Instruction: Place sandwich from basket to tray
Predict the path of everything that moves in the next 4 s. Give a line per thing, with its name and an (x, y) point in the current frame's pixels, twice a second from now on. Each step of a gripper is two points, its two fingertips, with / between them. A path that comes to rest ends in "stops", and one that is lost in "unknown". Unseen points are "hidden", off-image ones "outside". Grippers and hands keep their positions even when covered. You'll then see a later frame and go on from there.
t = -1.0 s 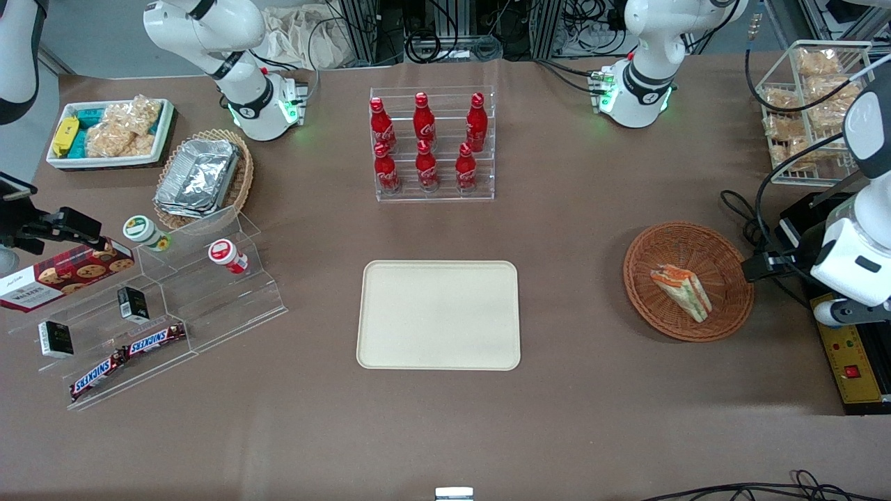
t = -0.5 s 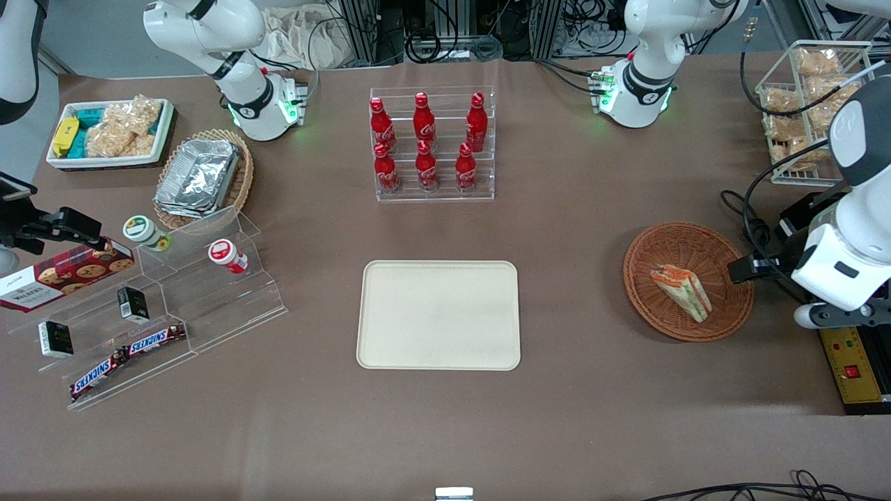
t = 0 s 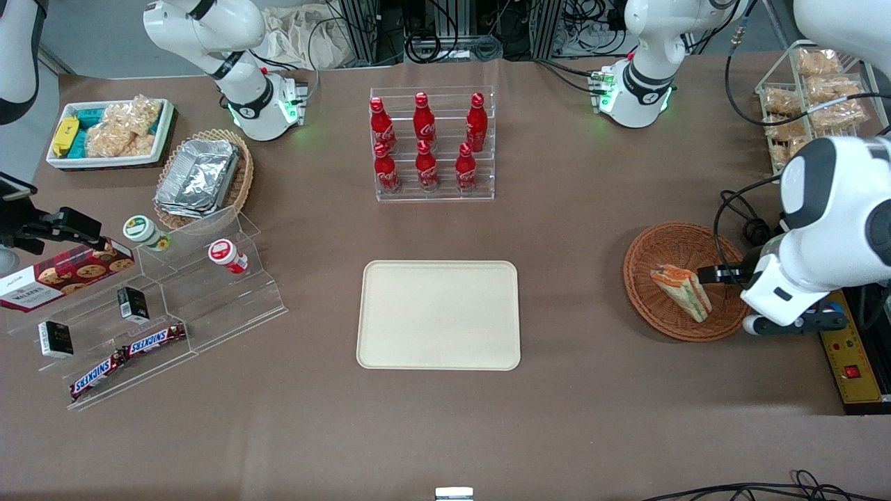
wrapped triangular sandwich: (682, 291) (682, 291) (682, 291) (682, 291) (700, 287) (681, 283) (608, 283) hidden hidden
gripper: (706, 286)/(756, 281) (689, 297)/(730, 287) (670, 303)/(705, 288) (676, 303)/(704, 290) (696, 295)/(706, 290) (744, 288)/(751, 285) (624, 292)/(631, 291) (501, 303)/(507, 304) (483, 319)/(494, 321)

